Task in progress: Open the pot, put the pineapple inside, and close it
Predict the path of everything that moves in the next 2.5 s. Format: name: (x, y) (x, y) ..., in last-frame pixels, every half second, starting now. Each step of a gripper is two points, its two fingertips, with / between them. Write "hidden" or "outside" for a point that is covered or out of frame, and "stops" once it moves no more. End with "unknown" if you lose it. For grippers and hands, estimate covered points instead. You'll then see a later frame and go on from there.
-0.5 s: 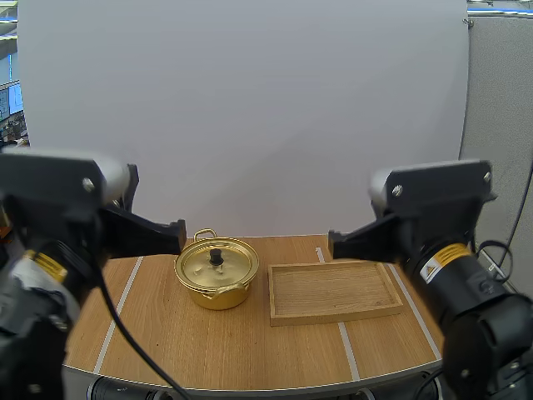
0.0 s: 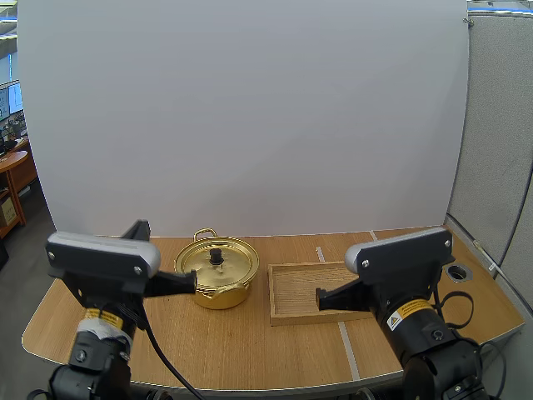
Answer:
robot's left gripper: (148, 230)/(148, 230) (161, 265)/(161, 265) (165, 291)/(165, 291) stops
robot's right gripper: (362, 257)/(362, 257) (359, 281)/(359, 281) (358, 302)/(358, 302) stops

